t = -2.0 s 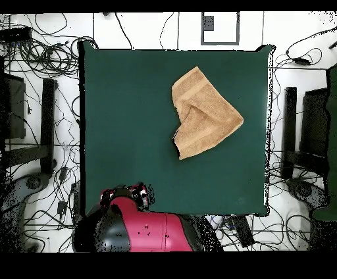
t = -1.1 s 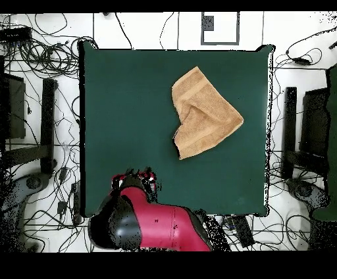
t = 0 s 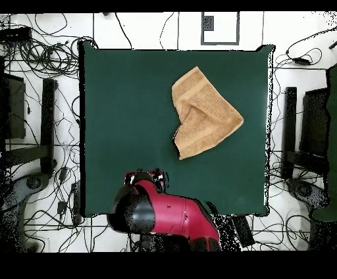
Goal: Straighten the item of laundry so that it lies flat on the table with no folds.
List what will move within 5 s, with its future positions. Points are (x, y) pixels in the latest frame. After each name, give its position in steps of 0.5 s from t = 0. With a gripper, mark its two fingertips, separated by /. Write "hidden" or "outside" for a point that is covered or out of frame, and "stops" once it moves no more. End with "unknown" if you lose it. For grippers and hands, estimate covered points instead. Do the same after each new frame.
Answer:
gripper: (145, 168)/(157, 168) (156, 159)/(168, 160) (160, 156)/(172, 156) (171, 152)/(183, 153) (177, 146)/(189, 147) (181, 144)/(192, 146) (188, 147)/(199, 149) (201, 153)/(212, 158) (214, 153)/(224, 160) (220, 147)/(228, 156) (215, 147)/(222, 156)

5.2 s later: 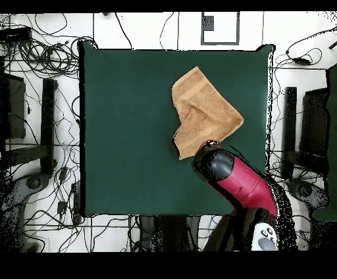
gripper: (215, 147)/(222, 156) (219, 147)/(226, 156) (226, 140)/(232, 149) (228, 134)/(235, 143) (231, 126)/(238, 134) (228, 120)/(235, 128) (228, 119)/(235, 127) (228, 119)/(235, 127) (224, 125)/(231, 132) stops

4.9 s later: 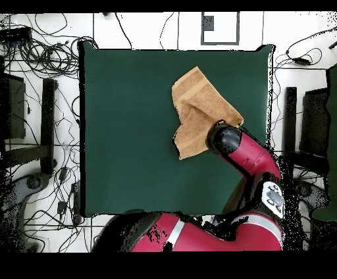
tan towel: (203, 114) (203, 114) (203, 114) (203, 114) (203, 114) (202, 114) (203, 113) (202, 113) (197, 113) (193, 112) (189, 112)
gripper: (224, 127)/(231, 134) (227, 127)/(234, 134) (228, 127)/(234, 135) (230, 131)/(230, 131) (228, 130)/(228, 130) (227, 129)/(227, 129) (230, 127)/(230, 127) (228, 121)/(228, 121) (216, 118)/(216, 118) (198, 119)/(198, 119) (185, 121)/(185, 121)

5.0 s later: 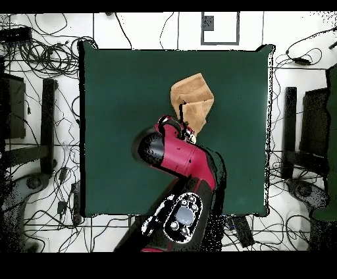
tan towel: (189, 112) (184, 113) (177, 115) (171, 116) (165, 118) (158, 120) (153, 120) (152, 120) (153, 116) stops
gripper: (185, 120)/(185, 120) (170, 117)/(170, 117) (156, 120)/(156, 120) (147, 124)/(147, 124) (135, 126)/(135, 126) (124, 126)/(124, 126) (114, 124)/(114, 124) stops

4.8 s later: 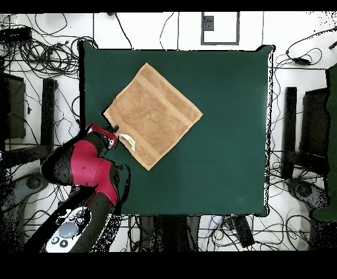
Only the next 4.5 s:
gripper: (115, 124)/(115, 124) (110, 123)/(118, 128) (110, 124)/(120, 130) (108, 128)/(118, 134) (118, 141)/(128, 147) (136, 140)/(145, 147) (136, 143)/(146, 148) (134, 144)/(144, 148) stops

